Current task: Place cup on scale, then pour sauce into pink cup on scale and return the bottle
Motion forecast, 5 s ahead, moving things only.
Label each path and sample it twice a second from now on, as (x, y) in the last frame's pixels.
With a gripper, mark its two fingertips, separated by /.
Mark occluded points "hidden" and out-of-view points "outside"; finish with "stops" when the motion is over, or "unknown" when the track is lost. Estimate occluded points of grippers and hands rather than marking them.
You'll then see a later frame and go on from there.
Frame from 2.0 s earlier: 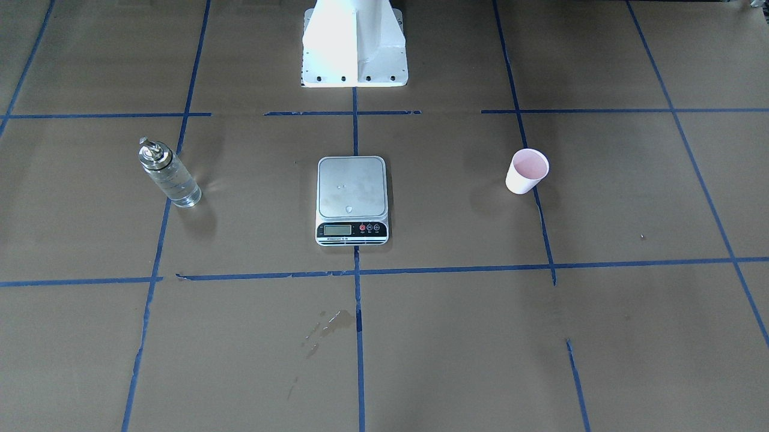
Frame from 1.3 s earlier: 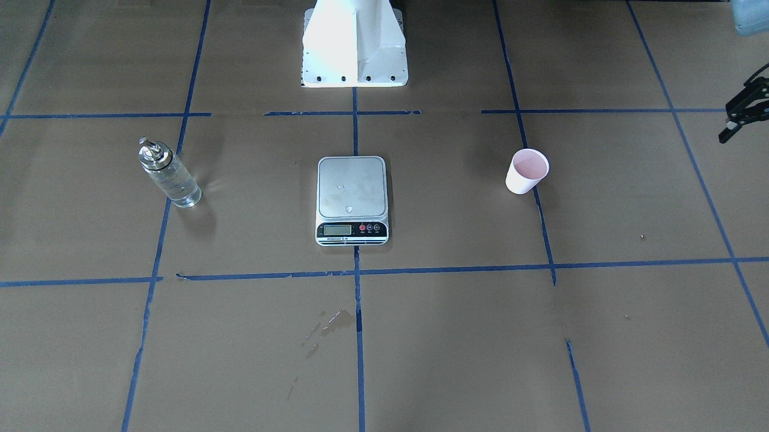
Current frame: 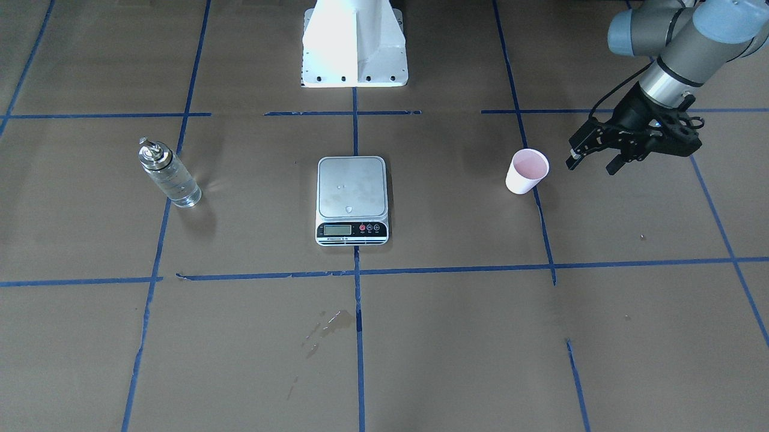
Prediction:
pink cup: (526, 172) (526, 172) (526, 172) (526, 171) (523, 171) (511, 168) (474, 161) (438, 153) (398, 157) (359, 165) (355, 168)
robot's left gripper: (607, 172)/(569, 167) (587, 171)/(550, 169) (579, 167)/(542, 165) (567, 163)/(531, 159) (553, 168)/(522, 166) (534, 170)/(532, 170) (524, 160)/(523, 160) (470, 152)/(469, 152) (401, 148)/(400, 149) (376, 157)/(375, 157) (372, 160)/(371, 160)

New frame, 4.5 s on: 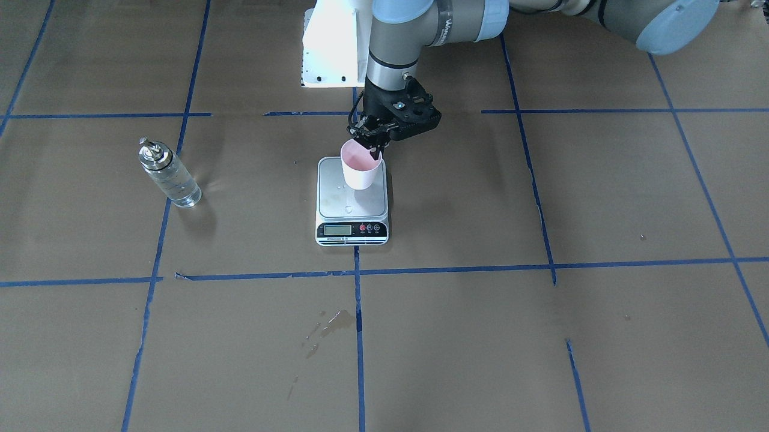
robot's left gripper: (377, 156)/(376, 156) (372, 160)/(371, 161) (377, 151)/(358, 156) (391, 122)/(349, 129) (431, 128)/(389, 137) (469, 131)/(424, 140) (537, 135)/(485, 137) (610, 151)/(554, 148) (691, 166)/(629, 159) (711, 168)/(647, 161) (715, 171)/(651, 165)
robot's right gripper: outside outside outside outside outside (47, 70)/outside (132, 93)/(86, 93) (183, 110)/(140, 109) (193, 140)/(149, 137) (196, 159)/(152, 159) (204, 167)/(161, 168)

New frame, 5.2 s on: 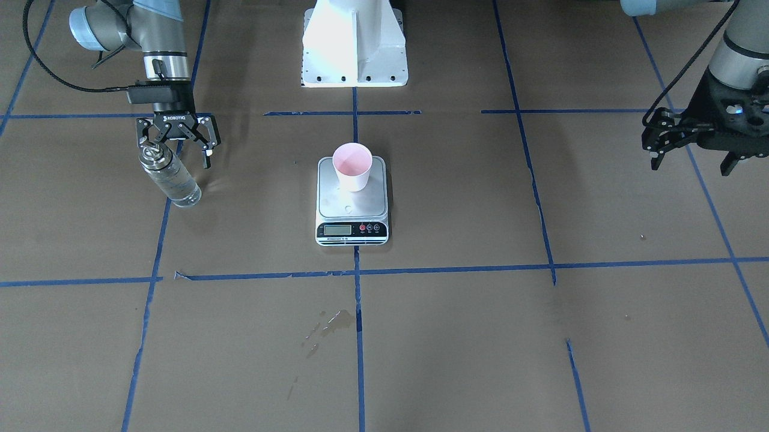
clear glass bottle with metal spout: (171, 174) (171, 174) (171, 174) (171, 176) (172, 178) (175, 173) (181, 163) (188, 152) (214, 150) (240, 148) (256, 153)
robot's left gripper: (719, 172)/(655, 166) (722, 173)/(657, 167) (726, 172)/(660, 167) (732, 170)/(665, 165) (731, 169)/(664, 164) (731, 169)/(664, 164) (733, 168)/(666, 163) (767, 163)/(701, 152) outside/(741, 155) outside/(749, 160) outside/(765, 161)
robot's right gripper: (206, 168)/(163, 169) (201, 173)/(157, 174) (195, 179)/(150, 180) (200, 182)/(155, 183) (196, 190)/(151, 189) (195, 198)/(162, 198) (196, 191)/(161, 193) (211, 172)/(173, 176) (219, 166)/(181, 167) (252, 162)/(222, 157) (269, 176)/(247, 170)

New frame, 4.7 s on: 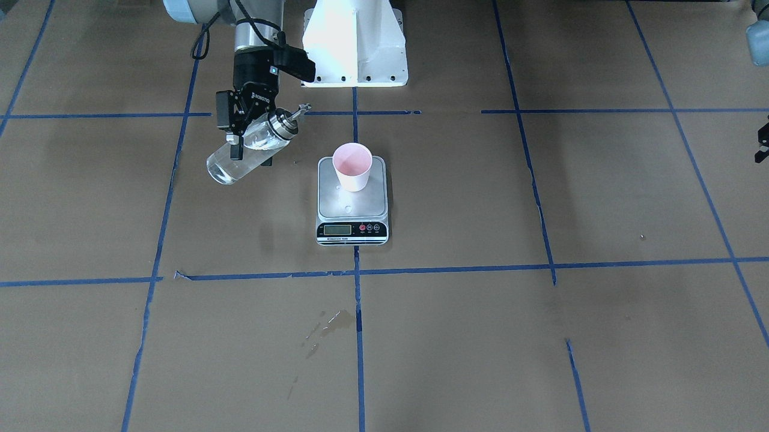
clear glass bottle with metal spout: (252, 146) (260, 160) (268, 173) (266, 169) (264, 165) (261, 159) (263, 157) (267, 156) (271, 155) (260, 141) (247, 127)
robot's left gripper: outside/(760, 161) outside/(766, 161) outside/(767, 161) outside/(767, 162) outside/(767, 163) outside/(767, 164) outside/(768, 164) outside outside outside outside
robot's right gripper: (264, 166)/(238, 161) (272, 186)/(254, 178) (269, 193)/(258, 183) (262, 191)/(260, 179) (259, 186)/(260, 172) (256, 180)/(259, 164) (257, 181)/(258, 166) (264, 182)/(258, 169) (274, 178)/(260, 167) (269, 157)/(246, 148) (263, 142)/(229, 137)

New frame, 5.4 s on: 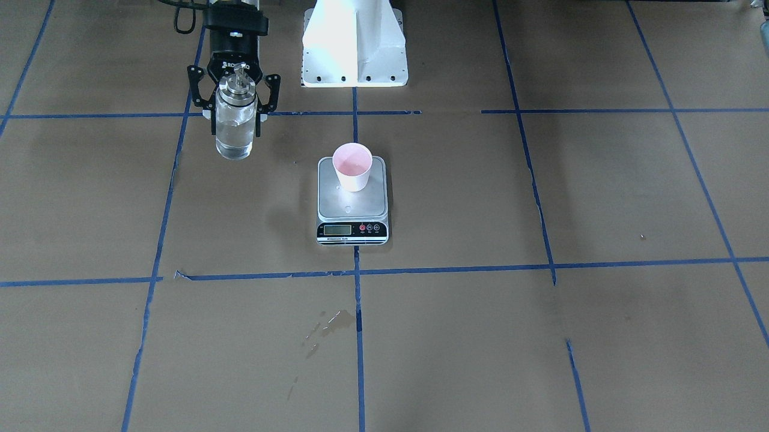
clear glass bottle with metal spout: (236, 114) (204, 132) (173, 150) (162, 158) (158, 164) (154, 170) (152, 173) (151, 175) stops
robot's right gripper: (255, 138)/(216, 136) (222, 146)/(186, 149) (193, 168)/(159, 169) (176, 182)/(144, 181) (172, 188)/(140, 186) (171, 189)/(139, 187) (170, 192)/(137, 189) (169, 194)/(137, 191) stops

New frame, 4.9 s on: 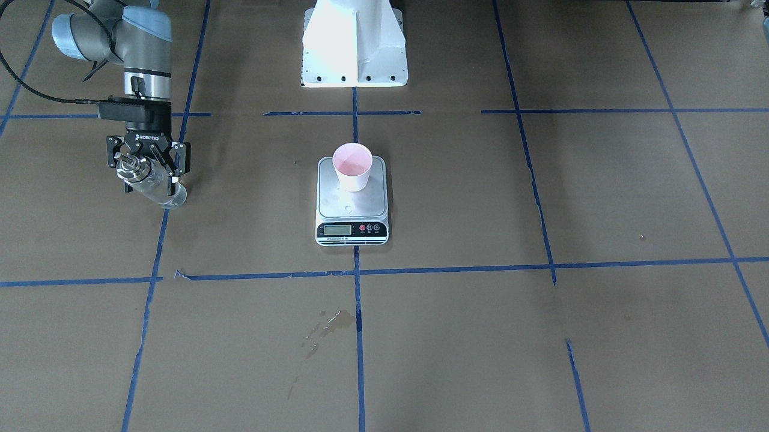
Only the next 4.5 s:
robot's right gripper: (170, 195)/(131, 191) (174, 192)/(130, 188) (177, 187)/(132, 184) (182, 170)/(138, 168) (190, 130)/(148, 129) (182, 78)/(138, 73) (119, 66)/(73, 66) outside outside outside

